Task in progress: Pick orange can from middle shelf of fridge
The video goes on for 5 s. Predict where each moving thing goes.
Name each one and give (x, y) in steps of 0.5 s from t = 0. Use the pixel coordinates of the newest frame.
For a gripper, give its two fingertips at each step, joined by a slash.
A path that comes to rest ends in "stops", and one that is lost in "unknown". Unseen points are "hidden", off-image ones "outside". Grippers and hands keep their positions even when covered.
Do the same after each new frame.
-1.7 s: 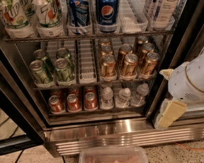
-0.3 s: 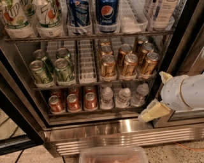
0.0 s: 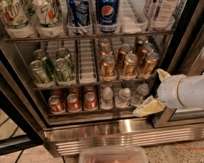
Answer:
robot gripper: (134, 114)/(157, 70) (131, 112)/(155, 68) (123, 109)/(151, 69) (114, 108)/(146, 71) (109, 107)/(143, 73) (103, 107)/(139, 75) (100, 104)/(135, 77) (99, 99)/(131, 78) (99, 95)/(128, 76) (99, 90)/(126, 74) (100, 86)/(123, 73)

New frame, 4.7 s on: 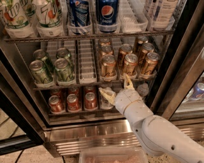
robot gripper: (99, 89)/(125, 74) (100, 84)/(123, 72) (101, 80)/(121, 70) (101, 77)/(119, 68) (102, 75)/(118, 67) (101, 71)/(118, 64) (100, 70)/(118, 63) (100, 70)/(118, 63) (100, 70)/(117, 62) (100, 69)/(117, 61) (101, 69)/(120, 60)

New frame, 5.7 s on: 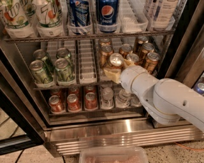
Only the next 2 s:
orange can: (113, 66) (114, 66) (111, 69) (106, 72) (100, 76)
robot gripper: (104, 69)/(123, 60) (105, 71)/(124, 61) (101, 74)/(120, 63) (96, 78)/(115, 66) (91, 83)/(109, 69)

